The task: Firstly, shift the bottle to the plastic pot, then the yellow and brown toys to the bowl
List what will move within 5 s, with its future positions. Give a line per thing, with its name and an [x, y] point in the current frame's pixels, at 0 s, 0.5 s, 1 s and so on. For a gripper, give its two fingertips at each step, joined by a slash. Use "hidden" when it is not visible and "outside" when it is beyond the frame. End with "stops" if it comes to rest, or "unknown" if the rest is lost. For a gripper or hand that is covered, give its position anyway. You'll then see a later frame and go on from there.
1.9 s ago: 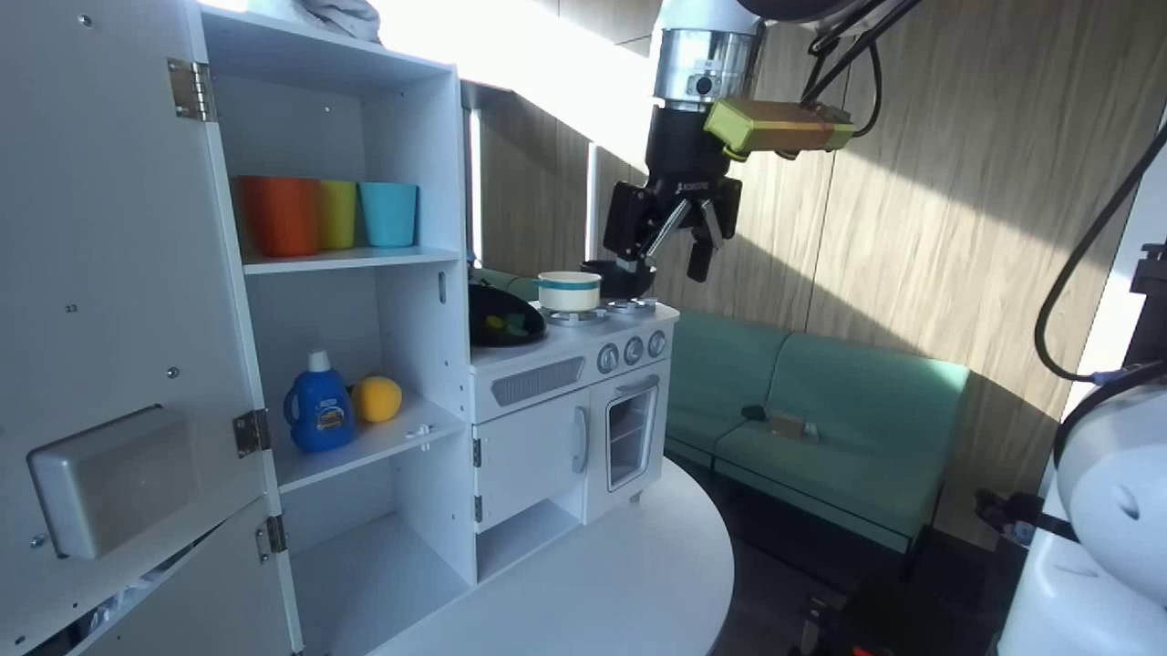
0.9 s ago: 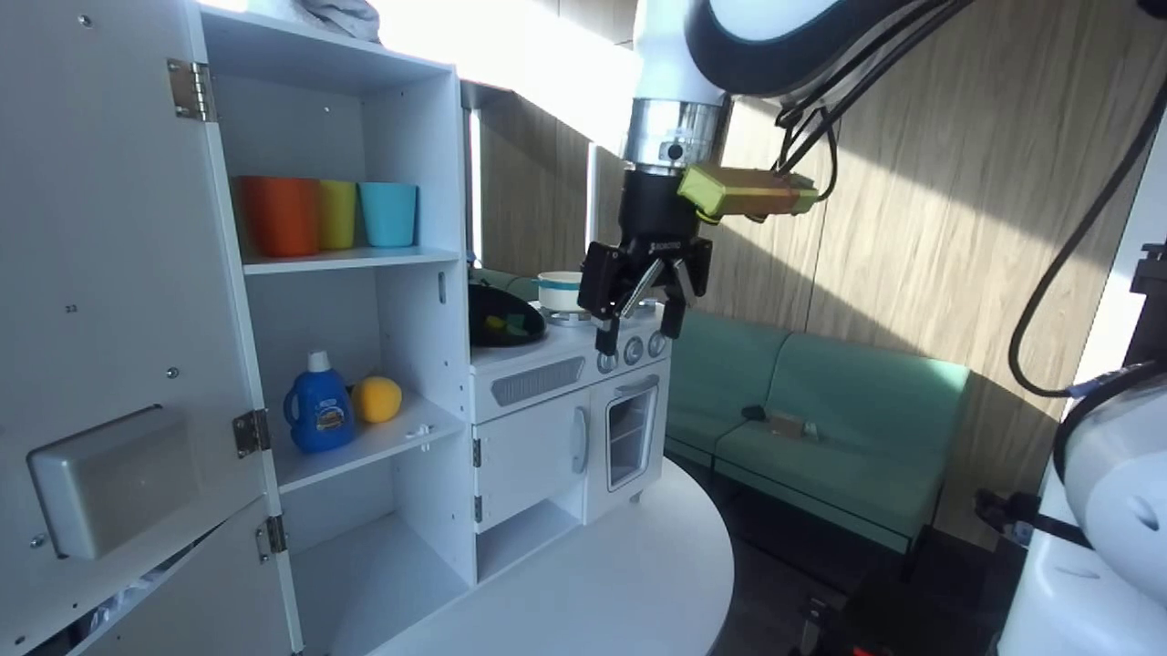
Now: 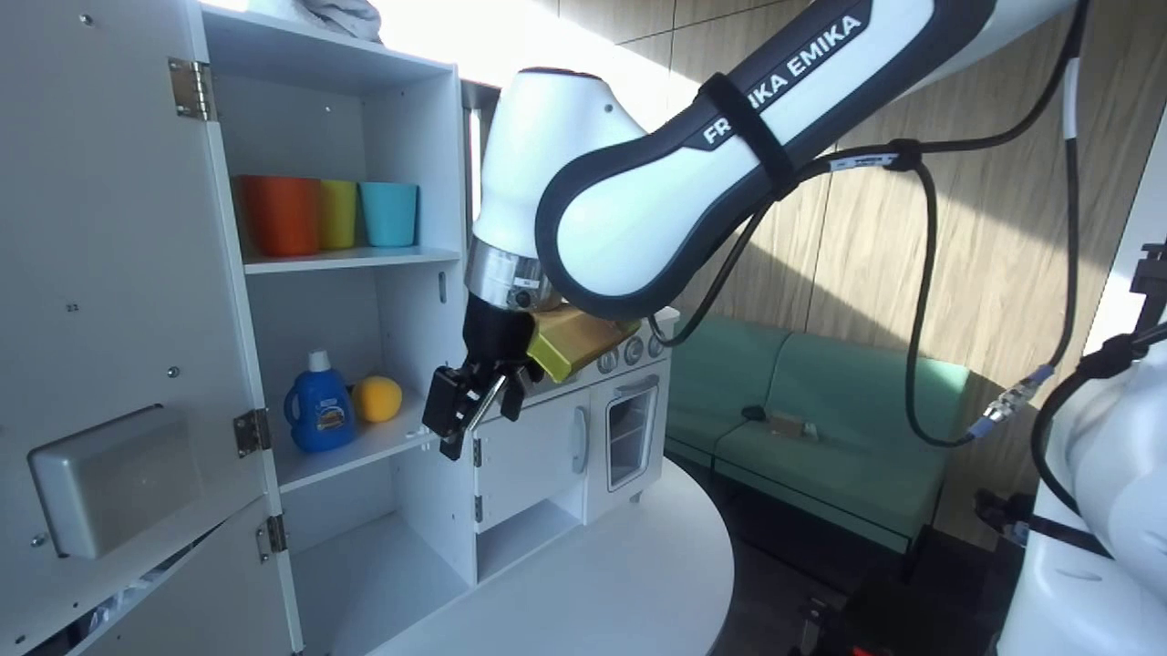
gripper: [508, 415]/[454, 452] [439, 388]/[391, 431] [376, 374]/[314, 413] [368, 383]/[304, 424] [390, 360]/[333, 392] [404, 357]/[350, 382] [373, 401]/[319, 430] [337, 404]/[281, 443] [340, 385]/[287, 424] [333, 386]/[290, 418] [330, 389]/[294, 414]

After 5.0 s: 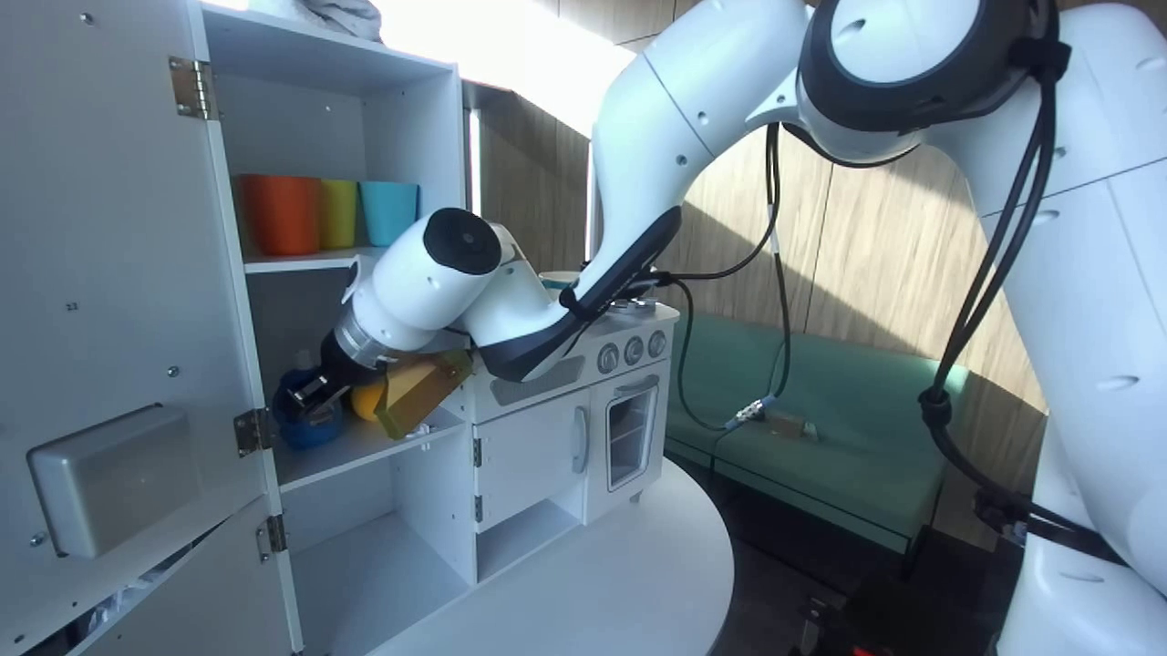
blue detergent bottle: [306, 403] [334, 395] [368, 388] [445, 365] [522, 283] [576, 215] [586, 210] [597, 205] [596, 209] [587, 217] [582, 218]
gripper: [330, 389]/[294, 414] [356, 397]/[317, 420] [391, 373]/[347, 392] [475, 376]/[426, 386] [550, 272]/[501, 271] [628, 192]/[584, 184] [668, 158]/[627, 150] [632, 187]/[595, 179] [620, 211]/[587, 202] [606, 225]/[577, 213] [592, 239]/[564, 226]

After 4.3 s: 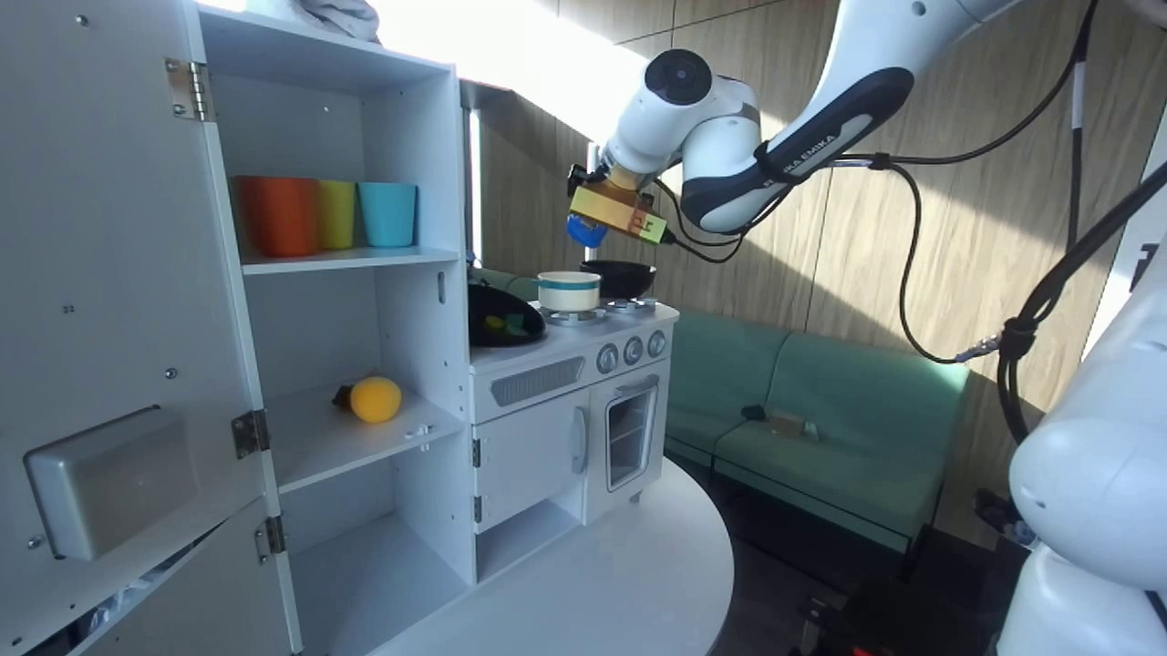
blue detergent bottle: [589, 217] [583, 217] [578, 218] [572, 220] [571, 243] [578, 251] [572, 277] [567, 282] [567, 282] hidden hidden
gripper: [611, 220]/[581, 208] [596, 238]/[569, 226] [588, 235]/[561, 223] [590, 225]/[562, 215] [587, 249]/[558, 241] [597, 255]/[568, 248] [604, 256]/[561, 245] [598, 245]/[554, 233] [589, 276]/[536, 263] [598, 338]/[534, 339] [564, 410]/[500, 427]

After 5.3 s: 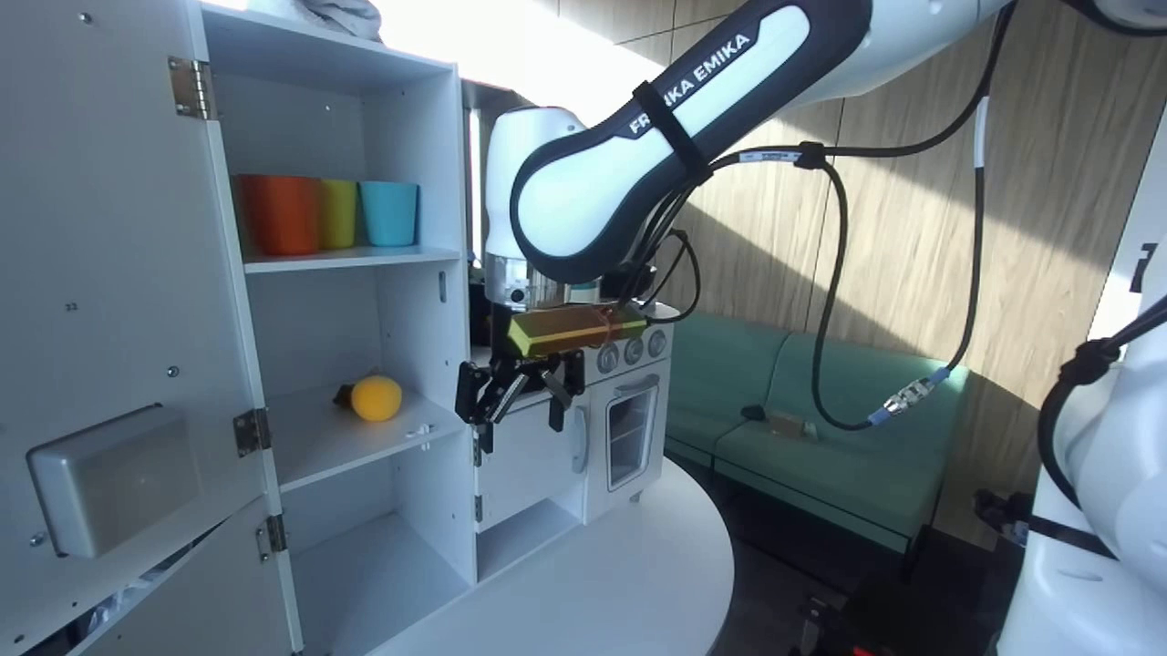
gripper: [554, 427]/[490, 447] [542, 439]/[480, 462] [462, 440]/[410, 479] [408, 371]/[356, 411] [400, 351]/[350, 382] [389, 356]/[336, 383] [384, 377]/[327, 406] [400, 386]/[343, 417] [403, 380]/[353, 404] [380, 390]/[360, 399] [372, 398]/[358, 403]

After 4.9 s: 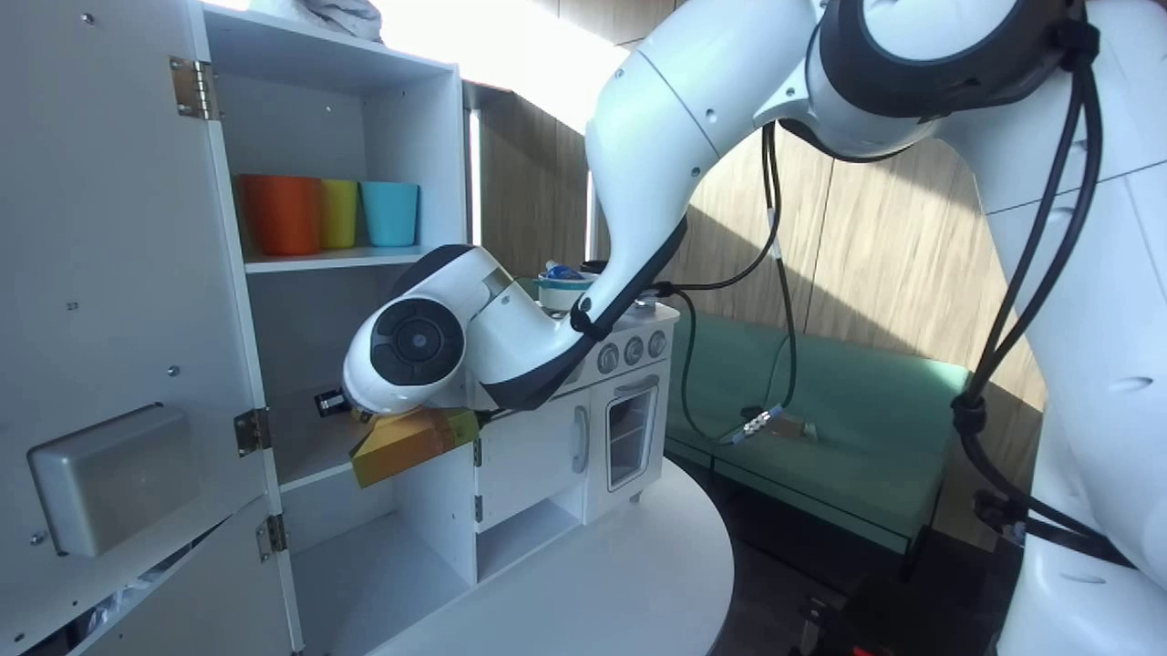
yellow toy fruit: hidden [370, 423] [386, 409] hidden hidden hidden [614, 192] [573, 233] [535, 267] [510, 287] [494, 304]
gripper: [372, 394]/[358, 399] [376, 413]/[361, 418] [388, 402]/[371, 408] [442, 383]/[425, 387] [529, 313]/[511, 313] [607, 213]/[592, 211] [623, 182]/[611, 181] [580, 231]/[569, 231] [540, 264]/[530, 265] [514, 288]/[504, 288] [512, 290]/[481, 290]

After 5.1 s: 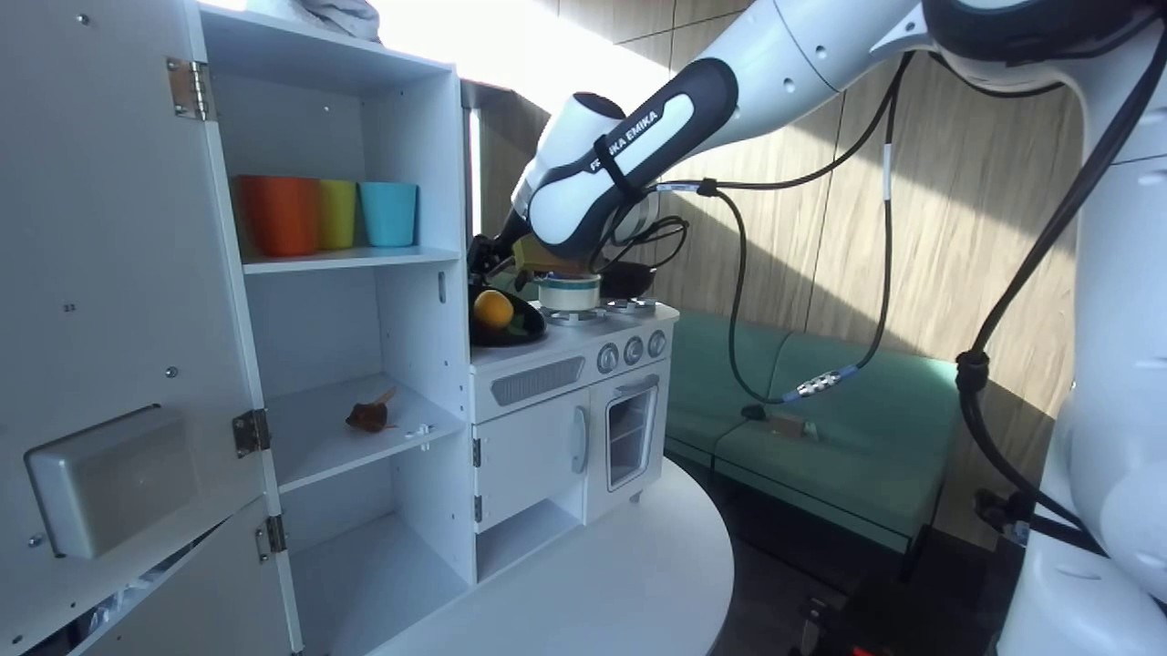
yellow toy fruit: [492, 308] [517, 321] [509, 323] [509, 323] hidden hidden [509, 323] [509, 323] hidden hidden hidden
gripper: [515, 287]/[478, 286] [528, 278]/[481, 277] [560, 255]/[510, 259] [576, 281]/[519, 296] [571, 350]/[508, 375] [522, 376]/[459, 410] [451, 371]/[389, 399] [427, 387]/[369, 412] [402, 405]/[344, 430] [372, 415]/[328, 435] [350, 423]/[335, 430]

